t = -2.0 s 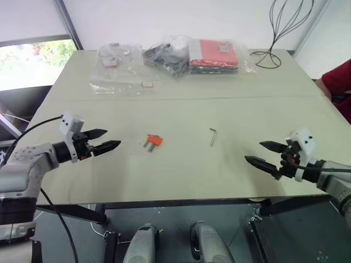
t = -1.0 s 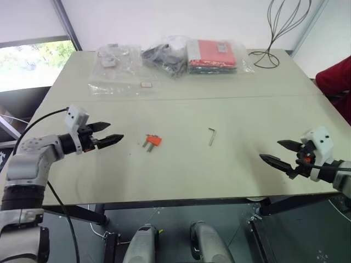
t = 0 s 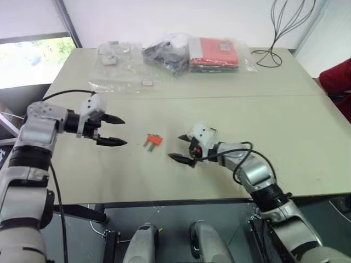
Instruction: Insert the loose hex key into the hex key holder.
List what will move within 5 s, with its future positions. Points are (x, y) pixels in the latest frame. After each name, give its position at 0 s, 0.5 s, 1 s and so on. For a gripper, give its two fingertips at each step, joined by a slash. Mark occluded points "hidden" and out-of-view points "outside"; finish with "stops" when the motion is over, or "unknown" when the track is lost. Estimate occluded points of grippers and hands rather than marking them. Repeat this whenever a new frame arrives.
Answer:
orange hex key holder: (154, 141) (150, 141) (146, 141) (154, 126) (163, 106) (174, 93) (175, 96) (175, 95) (171, 101) (165, 112) (166, 126)
silver L-shaped hex key: (214, 135) (209, 135) (205, 134) (206, 134) stops
left gripper: (126, 123)/(128, 143) (126, 132)/(128, 153) (126, 134)/(129, 154) (129, 124)/(134, 142) (134, 111)/(140, 127) (145, 95)/(152, 108) (171, 88)/(176, 103) (175, 88)/(180, 99) (172, 98)/(176, 103) (166, 109)/(170, 114) (166, 123)/(170, 129)
right gripper: (178, 138)/(168, 155) (168, 132)/(157, 149) (161, 132)/(150, 148) (165, 118)/(158, 133) (171, 99)/(169, 112) (178, 86)/(181, 96) (179, 89)/(182, 99) (179, 88)/(182, 98) (196, 91)/(195, 101) (223, 97)/(216, 105) (227, 113)/(215, 123)

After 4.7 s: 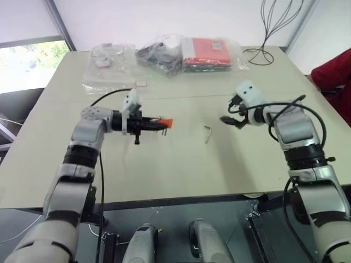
orange hex key holder: (164, 124) (167, 127) (169, 130) (173, 122) (180, 109) (188, 95) (189, 89) stops
silver L-shaped hex key: (208, 134) (208, 135) (207, 135) (208, 118) (203, 87) (199, 55) (197, 57) (197, 58) (197, 59) (194, 64) (187, 76)
left gripper: (165, 121)/(168, 127) (167, 125)/(171, 130) (170, 128)/(174, 133) (174, 120)/(178, 125) (181, 106)/(185, 111) (188, 93)/(192, 98) (189, 86)/(193, 91) stops
right gripper: (231, 107)/(220, 118) (224, 117)/(212, 126) (216, 127)/(204, 134) (211, 114)/(206, 115) (206, 79)/(202, 81) (201, 44)/(199, 47) (199, 46)/(196, 49) (200, 47)/(197, 50) (201, 48)/(198, 50) (197, 52)/(194, 54) (187, 62)/(184, 65)

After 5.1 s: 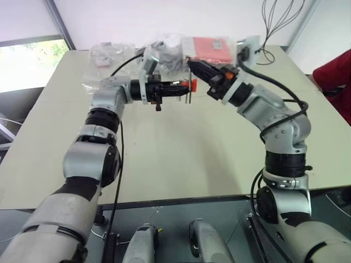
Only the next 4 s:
orange hex key holder: (188, 87) (185, 96) (187, 91) (189, 95) (190, 92) (189, 90) (188, 91) (187, 92) (185, 94)
silver L-shaped hex key: (190, 73) (196, 65) (197, 65) (197, 65) (197, 65) (198, 65) (197, 69) (194, 81) (191, 92)
left gripper: (188, 84)/(192, 89) (185, 93)/(190, 98) (187, 88)/(192, 93) (189, 92)/(194, 97) (190, 89)/(194, 94) (190, 87)/(194, 91) (189, 87)/(193, 92) (187, 89)/(191, 94) (185, 91)/(190, 96)
right gripper: (190, 60)/(187, 62) (197, 52)/(194, 54) (197, 51)/(194, 54) (197, 52)/(195, 54) (197, 52)/(195, 54) (198, 51)/(195, 54) (201, 52)/(197, 55) (207, 56)/(197, 61) (213, 60)/(197, 68)

